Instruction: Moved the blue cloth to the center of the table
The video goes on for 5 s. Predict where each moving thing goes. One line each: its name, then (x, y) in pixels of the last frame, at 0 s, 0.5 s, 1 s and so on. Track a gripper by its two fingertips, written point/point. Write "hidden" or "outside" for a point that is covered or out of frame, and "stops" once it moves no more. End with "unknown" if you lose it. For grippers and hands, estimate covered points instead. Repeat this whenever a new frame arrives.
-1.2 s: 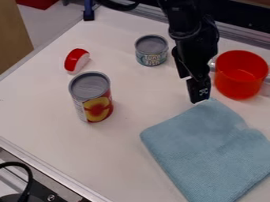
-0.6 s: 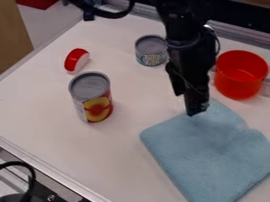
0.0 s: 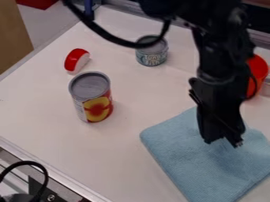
blue cloth: (210, 152) (210, 152) (210, 152) (191, 160) (174, 165) (159, 158) (149, 150) (144, 151) (135, 153) (132, 151) (132, 151)
black robot gripper: (208, 143)/(214, 140) (212, 158)/(217, 156) (213, 162)/(218, 160) (193, 171)/(198, 170) (175, 176)/(181, 176) (160, 165)/(165, 166) (149, 153)/(154, 154) (143, 153)/(149, 155) (131, 144)/(149, 153) (129, 122)/(163, 137) (135, 110)/(168, 124)

